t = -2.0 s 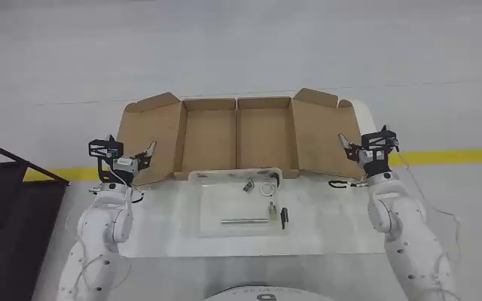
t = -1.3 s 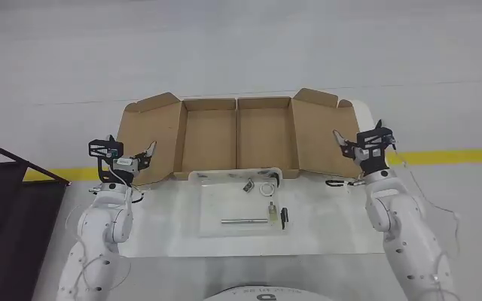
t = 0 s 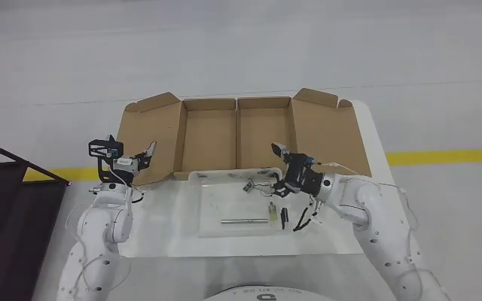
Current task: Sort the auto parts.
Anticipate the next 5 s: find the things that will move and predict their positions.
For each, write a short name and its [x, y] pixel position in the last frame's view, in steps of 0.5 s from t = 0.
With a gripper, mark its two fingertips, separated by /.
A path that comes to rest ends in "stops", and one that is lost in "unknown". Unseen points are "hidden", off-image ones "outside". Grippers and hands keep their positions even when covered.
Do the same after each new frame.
small yellowish part with metal tip: [273, 211] [273, 211] [273, 211] [273, 211] [254, 206] [249, 205] [248, 208] [247, 207] [248, 192] [249, 184] [251, 172]
silver metal rod: [244, 221] [244, 221] [244, 220] [242, 206] [244, 192] stops
robot's right gripper: [254, 192]/[272, 145] [254, 197]/[263, 172] [248, 202]/[262, 171] [241, 209]/[256, 173] [243, 205]/[255, 177] [241, 206]/[247, 186] [241, 217]/[245, 198] [240, 217]/[243, 199] [233, 199]/[238, 184] [238, 195]/[240, 177] [251, 185]/[252, 166]

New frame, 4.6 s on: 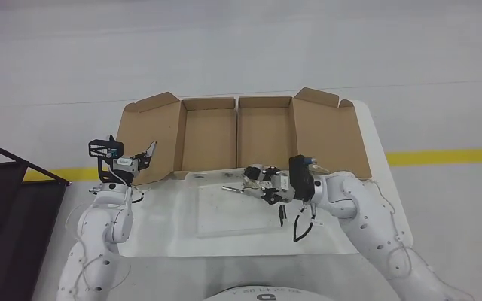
small yellowish part with metal tip: [249, 183] [251, 169] [252, 155] [261, 147] [267, 145] [257, 147] [267, 134] [288, 126] [282, 136] [275, 143] [274, 145]
robot's right gripper: [243, 192]/[244, 173] [251, 185]/[252, 166] [254, 176]/[243, 154] [279, 125]/[253, 118] [286, 135]/[259, 127] [269, 145]/[255, 127] [254, 144]/[250, 125] [307, 107]/[311, 101] [269, 139]/[278, 134] [264, 138]/[275, 132] [261, 137]/[282, 117]

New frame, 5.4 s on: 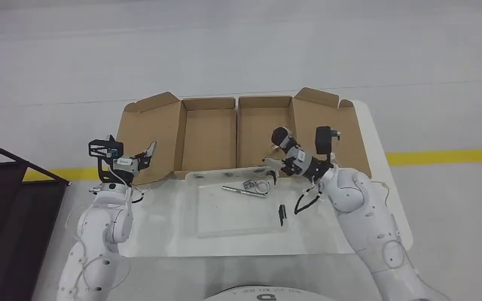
silver metal rod: [244, 192] [244, 192] [244, 192] [244, 192] [244, 192] [245, 191] [243, 193] [243, 193] [240, 194] [226, 210] [218, 219]
robot's right gripper: [265, 164]/[275, 131] [260, 190]/[265, 153] [256, 197]/[264, 155] [242, 200]/[247, 182] [245, 199]/[254, 181] [245, 195]/[255, 178] [238, 203]/[244, 189] [238, 204]/[246, 187] [237, 202]/[242, 191] [238, 193]/[238, 193] [231, 204]/[240, 182]

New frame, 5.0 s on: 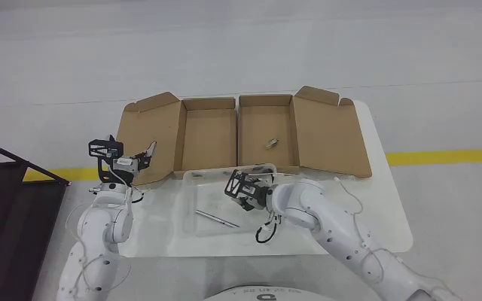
silver metal rod: [218, 219] [219, 214] [222, 208] [222, 208] [222, 208] [222, 208] [224, 205] stops
robot's right gripper: [231, 204]/[240, 182] [234, 209]/[251, 174] [236, 205]/[250, 178] [234, 194]/[234, 193] [244, 181]/[244, 181] [246, 193]/[256, 176] [241, 200]/[255, 175] [238, 203]/[251, 180] [239, 198]/[253, 174] [234, 206]/[242, 187] [234, 200]/[243, 180]

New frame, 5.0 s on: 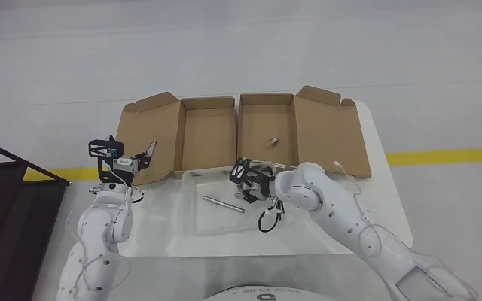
silver metal ring: hidden [249, 189] [250, 188] [252, 186] [252, 185] [251, 185] [248, 185] [242, 184] [242, 176] [242, 167] [240, 162]
robot's right gripper: [234, 200]/[243, 180] [235, 200]/[244, 182] [244, 194]/[253, 179] [247, 190]/[256, 178] [248, 190]/[257, 176] [246, 188]/[254, 177] [247, 187]/[251, 181] [238, 184]/[238, 183] [228, 176]/[228, 176] [238, 163]/[238, 163] [238, 160]/[237, 159]

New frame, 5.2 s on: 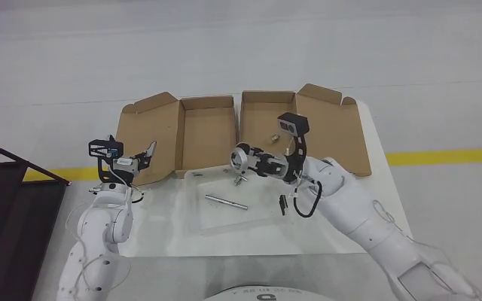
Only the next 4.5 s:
silver metal ring: [239, 160] [254, 139] [251, 127] [260, 110] [289, 109] [285, 117] hidden hidden hidden hidden
robot's right gripper: [234, 155]/[234, 155] [249, 136]/[248, 135] [249, 129]/[249, 129] [266, 98]/[266, 97] [290, 102]/[291, 102] [285, 116]/[286, 116] [276, 122]/[291, 120] [259, 103]/[287, 102] [257, 99]/[280, 96] [259, 106]/[283, 100]

